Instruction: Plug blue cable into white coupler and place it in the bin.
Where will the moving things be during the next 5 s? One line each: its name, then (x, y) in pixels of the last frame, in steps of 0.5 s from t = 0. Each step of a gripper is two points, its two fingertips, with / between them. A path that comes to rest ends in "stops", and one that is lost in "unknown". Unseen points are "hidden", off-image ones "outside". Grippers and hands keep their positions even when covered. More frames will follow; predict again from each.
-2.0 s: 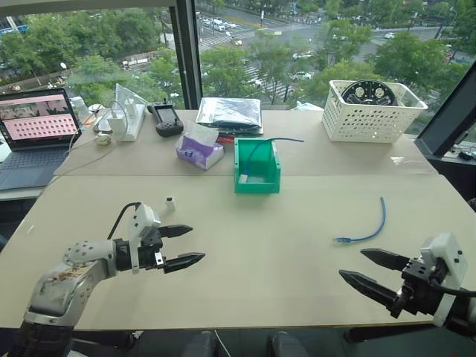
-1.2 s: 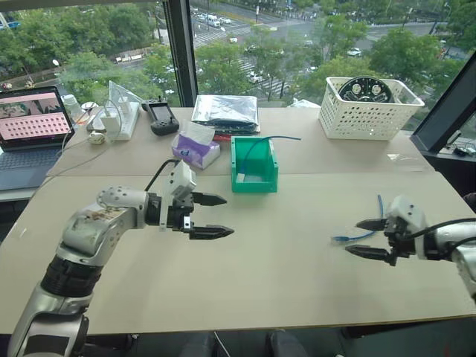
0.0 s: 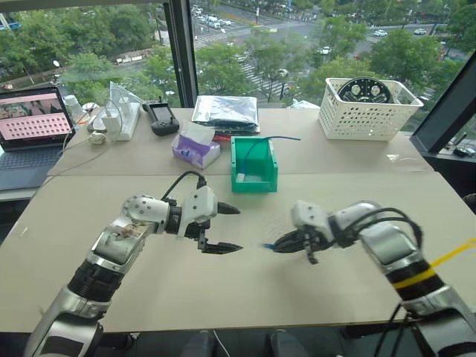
blue network cable: (299, 241) (281, 239) (287, 238) (287, 238) (306, 227) (308, 231) (310, 230) (311, 229) (309, 226) (329, 196) (353, 152)
left gripper: (241, 212)/(243, 248) (248, 220)/(251, 254) (246, 230)/(248, 261) (252, 247)/(253, 251) (278, 237)/(278, 241) (281, 242)/(283, 246) (284, 239)/(285, 244) (285, 239)/(286, 244) (283, 236)/(285, 240) (269, 219)/(286, 244) (180, 228)/(200, 241)
right gripper: (274, 245)/(272, 250) (262, 230)/(263, 253) (277, 222)/(271, 254) (291, 234)/(280, 264) (286, 240)/(286, 250) (296, 228)/(300, 238) (271, 228)/(280, 242) (281, 222)/(287, 238) (288, 231)/(289, 237) (309, 202)/(310, 208) (329, 167)/(331, 172)

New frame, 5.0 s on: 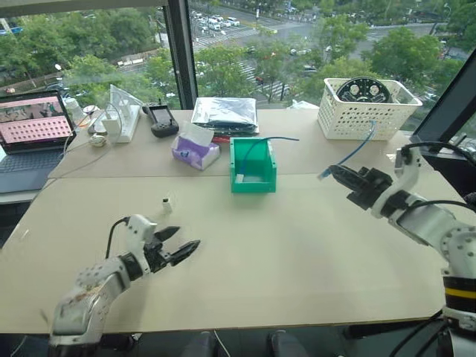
blue network cable: (353, 152) (326, 152) (332, 155) (339, 156) (332, 175) (331, 189) (327, 197) (322, 196) (318, 192) (312, 188) (309, 190)
white coupler: (170, 203) (170, 203) (198, 202) (233, 201) (284, 220) (294, 224) stops
left gripper: (180, 228)/(200, 241) (156, 209)/(183, 213) (192, 203)/(209, 208) (236, 202)/(243, 209) (286, 222)/(289, 229) (293, 225)/(297, 233) stops
right gripper: (329, 167)/(331, 172) (306, 168)/(308, 173) (311, 172)/(313, 177) (315, 175)/(317, 181) (306, 193)/(308, 199) (306, 205)/(306, 211) (304, 212)/(304, 218) (300, 210)/(300, 216) (298, 209)/(298, 215) (296, 208)/(296, 215) (294, 210)/(294, 216)

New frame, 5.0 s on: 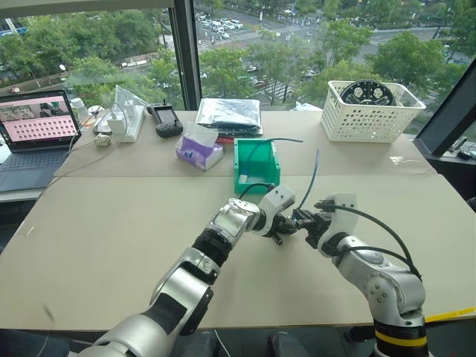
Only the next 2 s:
blue network cable: (309, 190) (304, 191) (303, 166) (283, 137) (259, 152)
white coupler: (290, 223) (286, 225) (285, 196) (272, 161) (257, 175)
left gripper: (291, 223)/(296, 231) (285, 217)/(295, 232) (279, 206)/(296, 227) (257, 194)/(278, 212) (234, 187)/(259, 200)
right gripper: (294, 210)/(294, 216) (291, 213)/(291, 219) (292, 181)/(292, 187) (277, 138)/(277, 144) (256, 146)/(257, 152)

